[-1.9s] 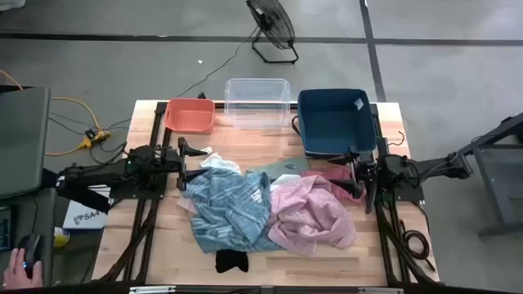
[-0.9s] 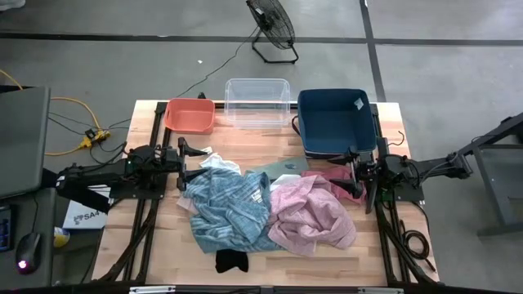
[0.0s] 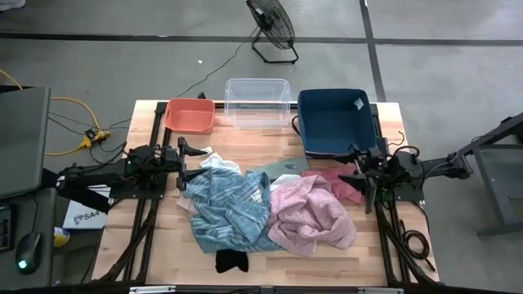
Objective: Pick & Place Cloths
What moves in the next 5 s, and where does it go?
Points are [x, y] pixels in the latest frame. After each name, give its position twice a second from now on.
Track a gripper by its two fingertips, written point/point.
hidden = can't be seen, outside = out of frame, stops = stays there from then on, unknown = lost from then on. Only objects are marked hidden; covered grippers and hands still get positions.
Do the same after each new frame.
robot's right gripper: [339, 175]/[332, 158] [338, 168]/[334, 149] [311, 175]/[312, 156] [297, 195]/[300, 180] [293, 207]/[298, 191] [296, 216]/[295, 194] [294, 221]/[292, 200] [299, 214]/[301, 194] [311, 211]/[315, 194] [311, 204]/[312, 203] [303, 191]/[303, 191]

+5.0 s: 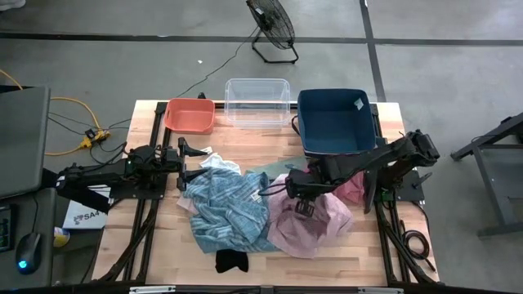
light pink towel: [307, 214] [299, 188] [298, 137] [345, 85] [366, 71] [349, 82] [340, 104] [349, 107] [361, 91] [336, 112] [340, 119]
robot's right gripper: [303, 191]/[303, 191] [295, 166]/[295, 166] [313, 109]/[313, 108] [382, 47]/[383, 47] [394, 36]/[394, 36] [367, 47]/[367, 47] [350, 65]/[351, 65] [374, 59]/[374, 59] [368, 58]/[368, 58] [350, 83]/[350, 82] [349, 105]/[349, 105]

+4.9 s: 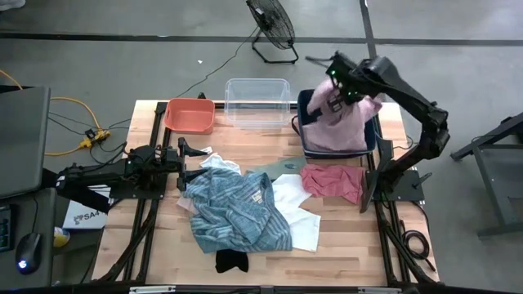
light pink towel: [341, 118] [336, 126] [334, 129] stops
robot's left gripper: [208, 156]/[208, 171] [208, 156]/[208, 171] [208, 156]/[208, 171] [208, 156]/[208, 171] [208, 156]/[208, 171] [208, 156]/[208, 171] [208, 156]/[208, 172] [210, 166]/[205, 182] [207, 164]/[200, 180] [219, 168]/[217, 181] [223, 175]/[218, 189]
robot's right gripper: [350, 97]/[350, 97] [339, 119]/[339, 119] [338, 127]/[338, 127] [336, 126]/[339, 125] [335, 119]/[347, 114] [341, 116]/[354, 112] [334, 130]/[345, 123] [326, 141]/[337, 132] [320, 149]/[330, 139] stops

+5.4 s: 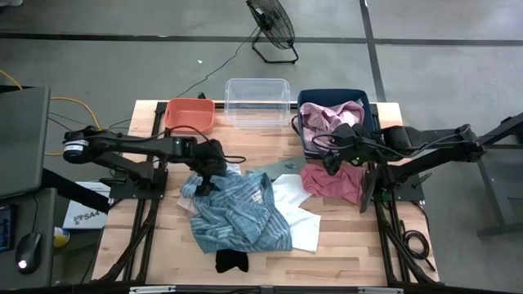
blue striped towel: [234, 212] [234, 212] [235, 210] [241, 188] [248, 154] [249, 137] [252, 136] [252, 138] [252, 140] [260, 129] [290, 108]
robot's left gripper: [224, 176]/[220, 190] [226, 177]/[223, 189] [224, 184]/[224, 184] [233, 154]/[233, 154] [236, 116]/[236, 116] [243, 96]/[243, 96] [252, 93]/[252, 94] [261, 110]/[261, 110] [266, 115]/[266, 115] [262, 101]/[261, 112] [235, 89]/[237, 113]
robot's right gripper: [320, 152]/[329, 142] [320, 152]/[329, 142] [319, 152]/[329, 142] [317, 152]/[327, 142] [309, 149]/[318, 138] [285, 135]/[294, 121] [264, 132]/[274, 115] [256, 131]/[262, 113] [258, 126]/[259, 121] [267, 114]/[267, 114] [297, 93]/[297, 93]

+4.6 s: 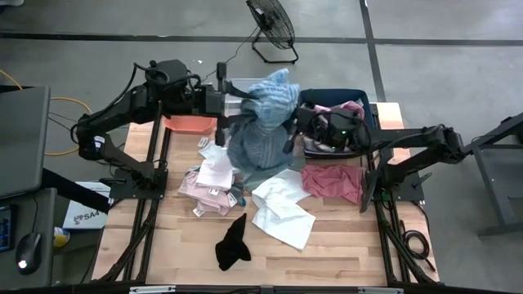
blue striped towel: [262, 127] [297, 104] [322, 94] [346, 85] [344, 94] [335, 111] [332, 120] [331, 123] [330, 125] [330, 124] [331, 121]
robot's left gripper: [258, 98]/[257, 114] [232, 93]/[233, 117] [232, 116]/[232, 133] [238, 135]/[239, 149] [231, 140]/[233, 152] [227, 139]/[228, 152] stops
robot's right gripper: [272, 111]/[272, 110] [305, 86]/[305, 86] [348, 62]/[348, 62] [367, 65]/[368, 65] [355, 75]/[356, 75] [347, 104]/[347, 104] [335, 123]/[335, 123] [332, 132]/[332, 132] [327, 138]/[327, 138] [326, 132]/[330, 131] [332, 119]/[342, 115]

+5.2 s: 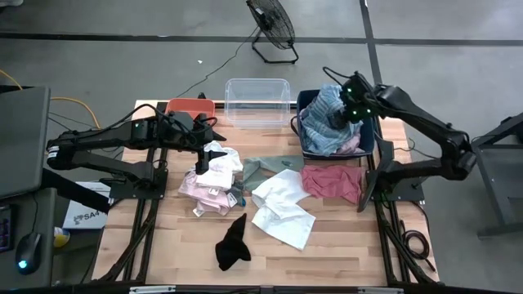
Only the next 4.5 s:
robot's right gripper: [332, 122]/[342, 118] [329, 148]/[330, 147] [324, 155]/[324, 155] [331, 134]/[331, 134] [330, 137]/[330, 137] [328, 141]/[328, 140] [328, 131]/[328, 131] [331, 95]/[331, 95] [333, 92]/[334, 92] [329, 114]/[329, 114]

